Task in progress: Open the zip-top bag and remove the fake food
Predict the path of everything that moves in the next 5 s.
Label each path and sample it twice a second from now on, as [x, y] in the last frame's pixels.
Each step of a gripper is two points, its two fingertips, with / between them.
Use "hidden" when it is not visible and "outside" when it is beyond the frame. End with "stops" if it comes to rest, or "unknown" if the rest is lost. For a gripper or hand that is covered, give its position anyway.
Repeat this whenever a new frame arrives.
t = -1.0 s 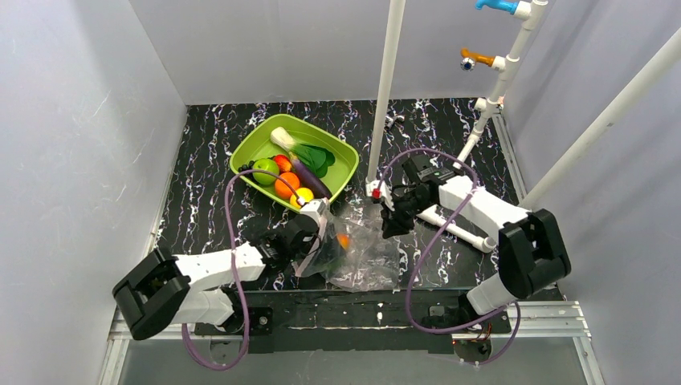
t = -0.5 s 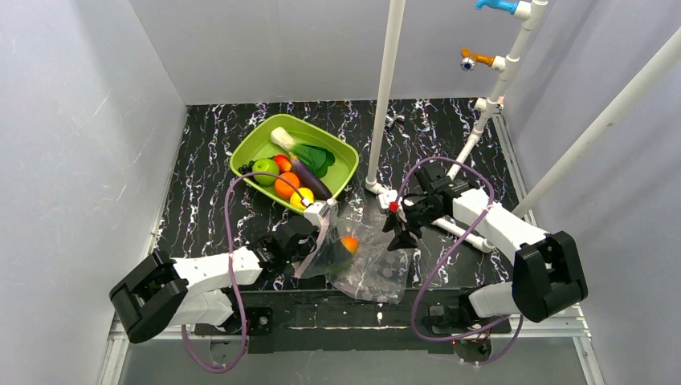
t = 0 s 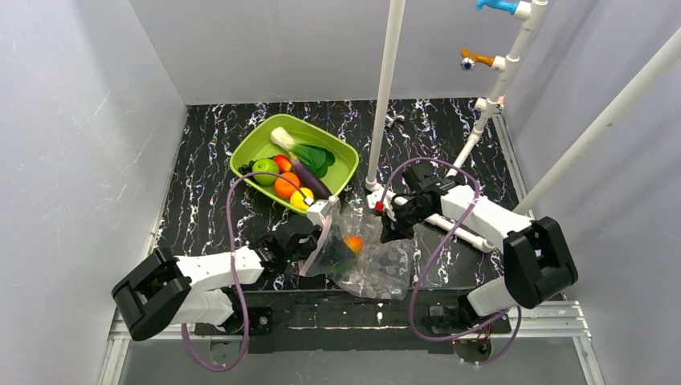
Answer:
clear zip-top bag: [361, 252] [373, 245] [377, 241] stops
orange and green toy mango: [347, 253] [333, 247] [318, 245] [308, 243] [293, 229] [289, 216] [287, 203] [286, 190] [285, 178] [283, 166] [284, 157]
robot's left gripper: [341, 251]/[354, 254] [329, 244]/[342, 248] [312, 242]/[326, 246] [300, 239]/[315, 243] [283, 224]/[300, 225] [279, 210]/[296, 209] [280, 197]/[296, 195] [283, 185]/[298, 181] [279, 174]/[294, 170] [278, 163]/[292, 157] [278, 155]/[292, 149]
robot's right gripper: [381, 241]/[381, 241] [397, 221]/[397, 221] [399, 220]/[399, 220] [400, 219]/[400, 219] [406, 216]/[406, 216] [407, 218]/[409, 210] stops

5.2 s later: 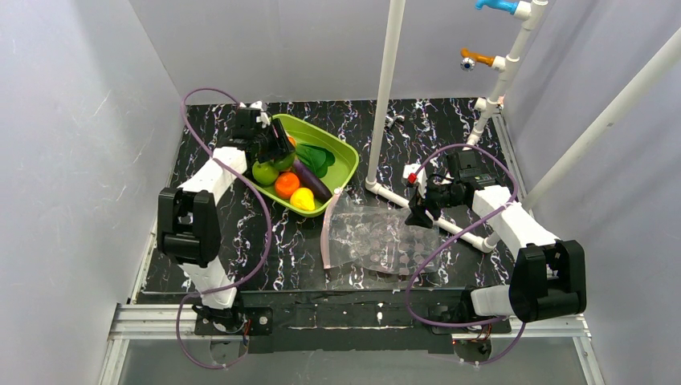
robot's left gripper: [278, 154]/[292, 149] [275, 153]/[290, 148] [267, 148]/[293, 141] [259, 142]/[287, 135] [252, 157]/[282, 152] [258, 185]/[285, 182] [265, 196]/[289, 193] [265, 206]/[289, 204] [257, 204]/[282, 200] [251, 208]/[277, 204] [249, 208]/[276, 204]
robot's right gripper: [405, 222]/[408, 205] [405, 223]/[408, 206] [405, 223]/[408, 206] [405, 224]/[407, 206] [406, 229]/[408, 207] [410, 234]/[412, 205] [416, 231]/[421, 200] [423, 226]/[438, 200] [427, 220]/[445, 198] [425, 222]/[440, 198] [423, 221]/[439, 198]

